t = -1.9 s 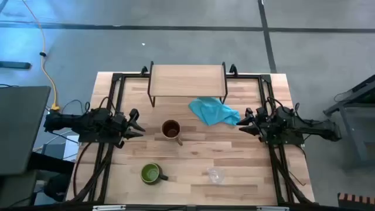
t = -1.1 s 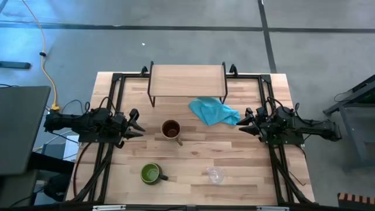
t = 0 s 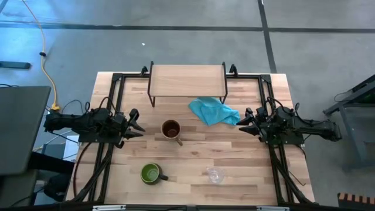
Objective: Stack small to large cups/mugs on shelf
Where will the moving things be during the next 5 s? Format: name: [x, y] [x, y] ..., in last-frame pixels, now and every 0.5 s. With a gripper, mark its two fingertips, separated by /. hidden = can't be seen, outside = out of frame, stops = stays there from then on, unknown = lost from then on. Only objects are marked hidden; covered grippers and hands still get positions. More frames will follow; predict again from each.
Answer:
robot's left gripper: [145, 132]/[143, 135] [145, 132]/[143, 135] [145, 132]/[143, 135] [138, 118]/[136, 121] [127, 112]/[125, 116] [129, 107]/[127, 110] [134, 110]/[132, 112] [140, 112]/[138, 114] [143, 120]/[141, 122] [143, 128]/[141, 129] [144, 129]/[142, 130]
robot's right gripper: [238, 129]/[236, 124] [238, 129]/[236, 124] [238, 128]/[236, 124] [250, 107]/[247, 103] [249, 107]/[246, 104] [250, 107]/[247, 104] [265, 109]/[261, 104] [252, 111]/[249, 106] [243, 113]/[240, 107] [234, 131]/[232, 128] [230, 151]/[229, 148]

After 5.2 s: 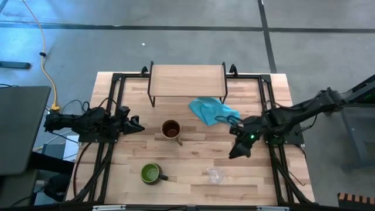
robot's right gripper: [230, 159]/[230, 156] [225, 162]/[226, 159] [224, 169]/[225, 167] [221, 170]/[222, 167] [220, 171]/[221, 168] [219, 170]/[219, 167] [229, 172]/[229, 169] [220, 175]/[221, 171] [215, 171]/[216, 167] [211, 170]/[212, 166] [207, 168]/[208, 165]

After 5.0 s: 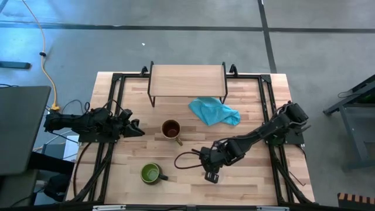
robot's right gripper: [207, 168]/[208, 165] [207, 172]/[208, 169] [206, 172]/[207, 169] [206, 172]/[207, 169] [208, 172]/[209, 169] [212, 174]/[214, 171] [216, 171]/[219, 169] [226, 178]/[230, 177] stops

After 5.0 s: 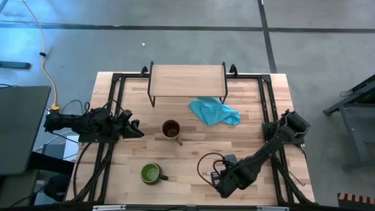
clear plastic cup: hidden hidden hidden hidden hidden hidden [211, 167] [212, 164] [215, 158] [219, 150] [222, 137]
robot's left gripper: [144, 136]/[142, 137] [144, 136]/[142, 137] [144, 136]/[142, 137] [144, 136]/[142, 137] [144, 136]/[142, 137] [144, 136]/[142, 137] [144, 136]/[142, 137] [144, 136]/[142, 137] [145, 133]/[143, 134] [146, 129]/[145, 130] [147, 126]/[146, 127]
robot's right gripper: [225, 178]/[229, 178] [225, 180]/[228, 179] [223, 179]/[227, 178] [225, 179]/[227, 179] [226, 179]/[226, 179] [222, 169]/[222, 169] [218, 160]/[218, 160] [216, 154]/[216, 154] [216, 148]/[216, 148] [219, 142]/[219, 142] [222, 129]/[222, 129]

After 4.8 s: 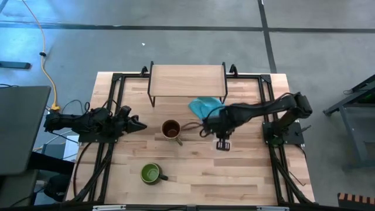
clear plastic cup: [221, 144] [223, 130] [219, 112] [219, 96] [216, 80] [215, 75] [213, 74] [212, 75] [212, 76] stops
robot's right gripper: [219, 136]/[219, 136] [225, 120]/[225, 120] [222, 102]/[222, 102] [222, 85]/[222, 85] [217, 68]/[217, 68] [219, 67]/[219, 67] [215, 66]/[215, 66] [214, 66]/[214, 66] [215, 69]/[215, 69] stops

